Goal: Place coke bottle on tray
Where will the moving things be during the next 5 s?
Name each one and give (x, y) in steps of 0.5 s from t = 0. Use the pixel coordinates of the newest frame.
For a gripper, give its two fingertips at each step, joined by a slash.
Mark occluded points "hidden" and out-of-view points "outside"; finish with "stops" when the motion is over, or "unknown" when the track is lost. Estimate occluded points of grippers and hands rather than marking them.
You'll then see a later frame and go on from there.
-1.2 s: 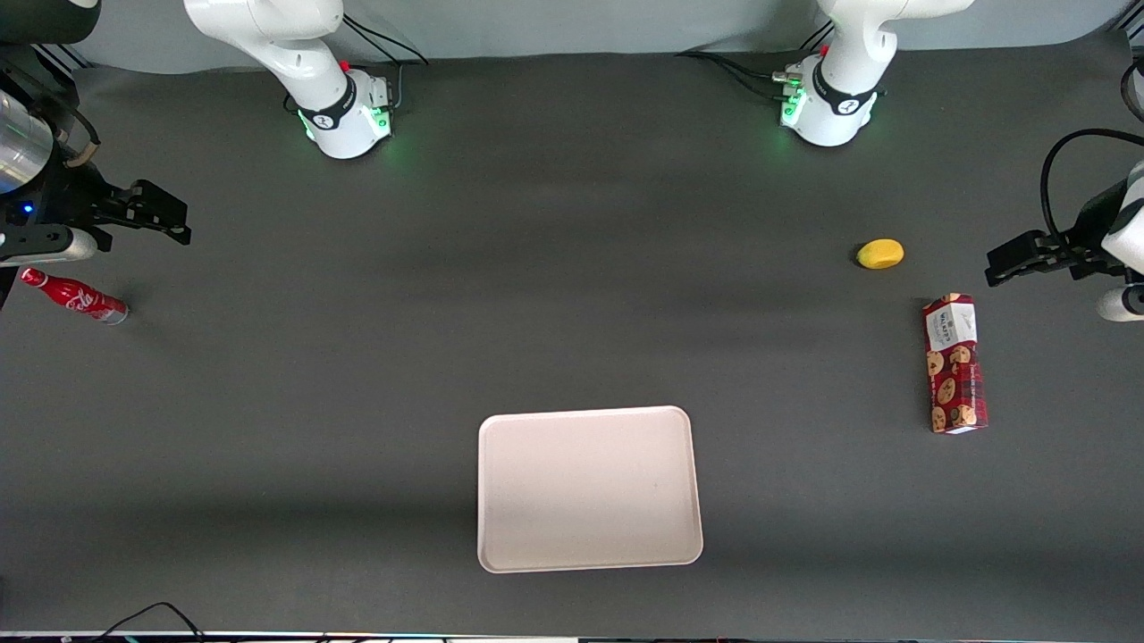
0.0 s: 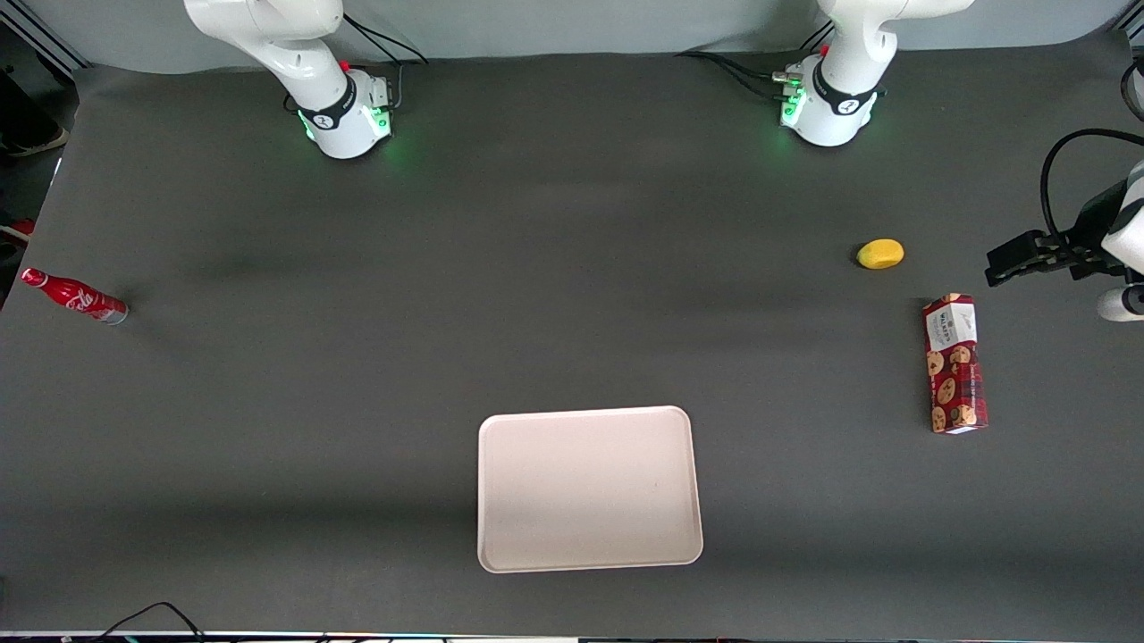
red coke bottle: (80, 298) (80, 298) (80, 298) (80, 298) (80, 298) (80, 298) (80, 300) (75, 304) (62, 301) (87, 283) (215, 299)
left gripper: outside outside (7, 280)/(56, 256) (6, 294)/(54, 266) (16, 301)/(64, 272) (22, 299)/(59, 276) (32, 294)/(46, 281) (27, 298)/(39, 286) (10, 296)/(21, 282) (27, 282)/(43, 265) (167, 299)/(183, 281)

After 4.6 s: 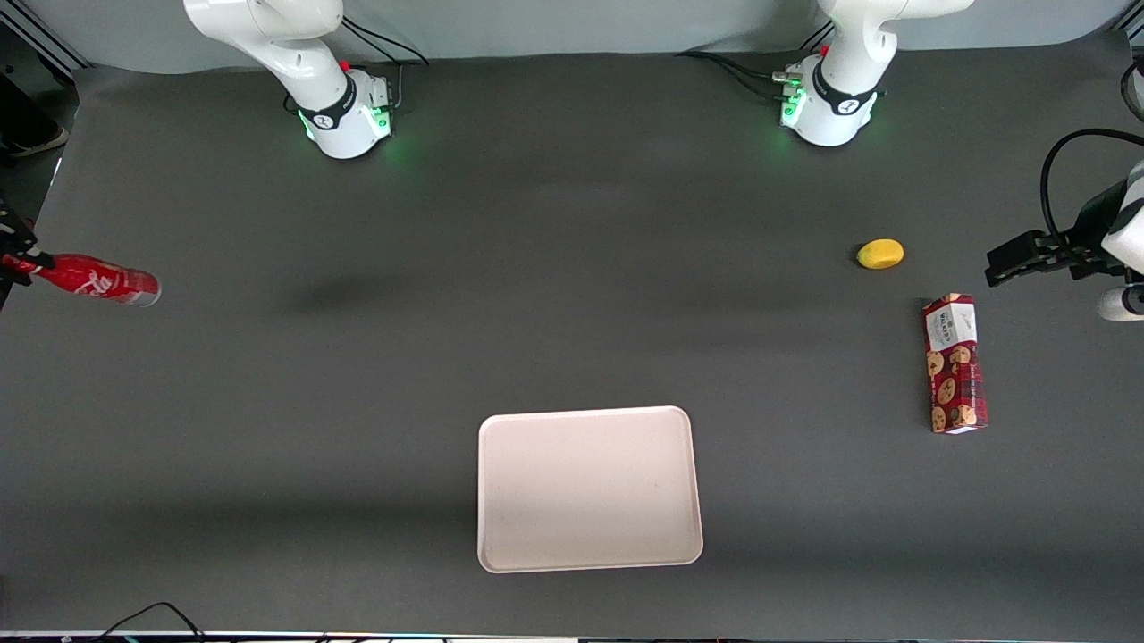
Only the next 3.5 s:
red coke bottle: (95, 279) (246, 304) (397, 329) (470, 402) (503, 444) stops
left gripper: (32, 279)/(50, 261) (202, 304)/(218, 287) (372, 329)/(385, 313) (460, 404)/(472, 388) (498, 447)/(507, 431) (501, 459)/(521, 431) (456, 398)/(476, 374) (327, 302)/(338, 281)

